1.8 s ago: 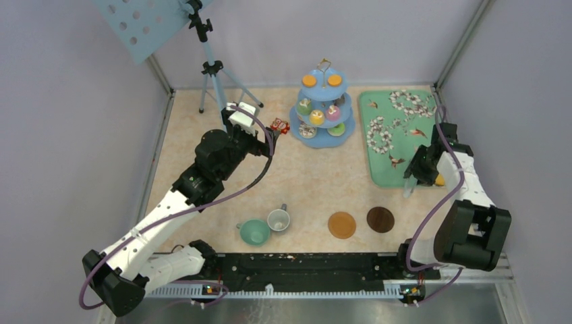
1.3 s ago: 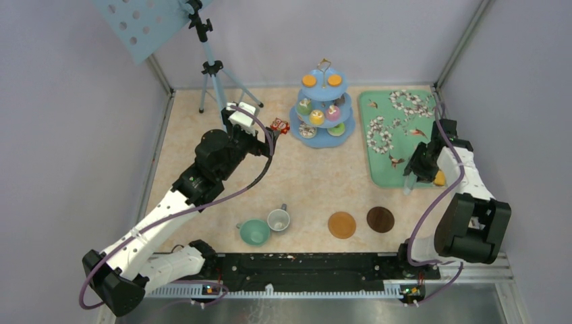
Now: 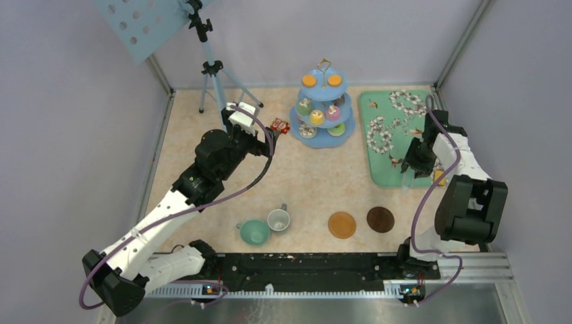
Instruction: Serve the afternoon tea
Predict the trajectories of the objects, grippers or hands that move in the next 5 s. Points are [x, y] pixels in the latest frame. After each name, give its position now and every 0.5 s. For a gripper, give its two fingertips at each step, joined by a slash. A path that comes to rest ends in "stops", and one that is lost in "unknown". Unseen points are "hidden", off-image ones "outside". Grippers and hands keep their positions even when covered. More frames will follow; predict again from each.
translucent serving tongs: [408, 172] [399, 171] [390, 171] [381, 170] [381, 170] [387, 167] [405, 162] [413, 159] stops
robot's right gripper: [405, 172]/[414, 177] [402, 156]/[411, 160] [373, 164]/[382, 165] [376, 166]/[386, 168] [373, 168]/[391, 171] [379, 161]/[391, 163] [400, 167]/[413, 171] [404, 165]/[418, 170] [405, 168]/[419, 174] stops

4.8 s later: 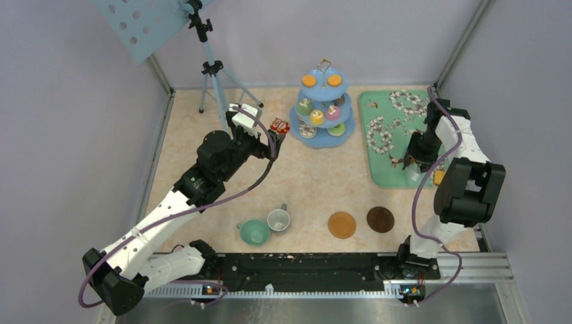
translucent serving tongs: [416, 162] [414, 161] [413, 160] [411, 157] [410, 154] [413, 157] [415, 158] [414, 158] [414, 158] [413, 158] [388, 127]
robot's right gripper: [406, 170]/[417, 174] [404, 172]/[415, 175] [404, 165]/[415, 169] [400, 163]/[410, 167] [401, 162]/[412, 166] [404, 165]/[414, 168] [404, 166]/[416, 169] [403, 167]/[415, 170] [404, 167]/[414, 169] [403, 166]/[413, 168] [401, 153]/[412, 156]

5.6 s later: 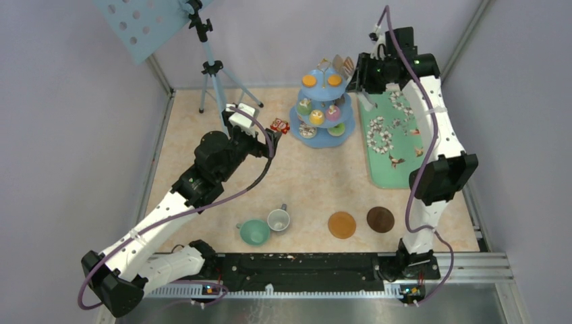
translucent serving tongs: [355, 84] [352, 95] [349, 104] [348, 104] [356, 109] [424, 159] [435, 179] [434, 176] [413, 176] [411, 166] [436, 174]
round orange cookie: [349, 65] [344, 77] [340, 88] [336, 89] [330, 92] stops
robot's left gripper: [254, 120]/[280, 132] [254, 120]/[280, 132] [254, 120]/[280, 132] [254, 120]/[281, 132] [255, 120]/[281, 132] [260, 122]/[285, 135] [273, 130]/[297, 144] [279, 127]/[301, 141] [274, 130]/[298, 144] stops
robot's right gripper: [348, 90]/[357, 91] [346, 112]/[356, 112] [343, 114]/[353, 114] [342, 116]/[353, 116] [349, 109]/[363, 109] [420, 164]/[432, 169] [429, 179]/[440, 187] [426, 178]/[437, 186] [407, 179]/[415, 186] [412, 166]/[420, 172] [430, 175]/[438, 182]

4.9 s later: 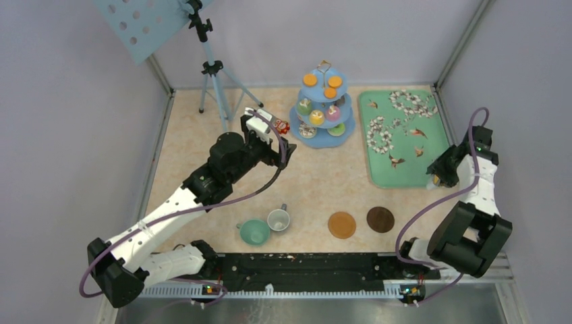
translucent serving tongs: [436, 174] [439, 180] [412, 173] [397, 167] [400, 161] [387, 152] [378, 156] [378, 159] [383, 153] [390, 154] [383, 155]
square yellow biscuit: [439, 178] hidden hidden [383, 150] [383, 150] hidden hidden hidden [380, 150] stops
robot's right gripper: [430, 174]/[438, 181] [432, 182]/[439, 191] [419, 185]/[426, 192] [395, 171]/[405, 176] [392, 167]/[403, 173] [379, 161]/[390, 165] [372, 163]/[383, 165] [374, 166]/[384, 167] [380, 156]/[390, 159] [385, 160]/[394, 163] [378, 162]/[387, 165]

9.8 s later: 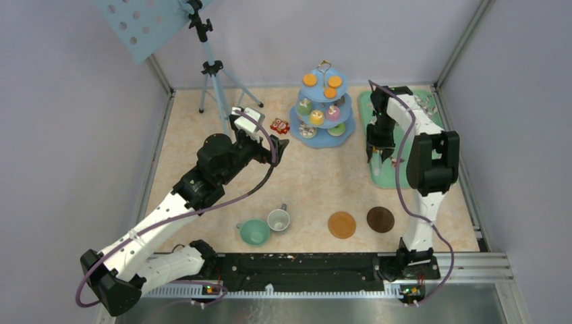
translucent serving tongs: [376, 155] [377, 150] [387, 147] [384, 155] [385, 156] [382, 169] [383, 173] [384, 174] [384, 169] [383, 165] [376, 161]
robot's right gripper: [370, 162]/[380, 163] [372, 159]/[381, 160] [382, 152]/[390, 155] [379, 161]/[387, 165] [380, 160]/[389, 163] [375, 171]/[384, 173] [377, 173]/[391, 176] [376, 170]/[397, 176] [380, 169]/[395, 173] [381, 164]/[392, 167] [373, 164]/[385, 167]

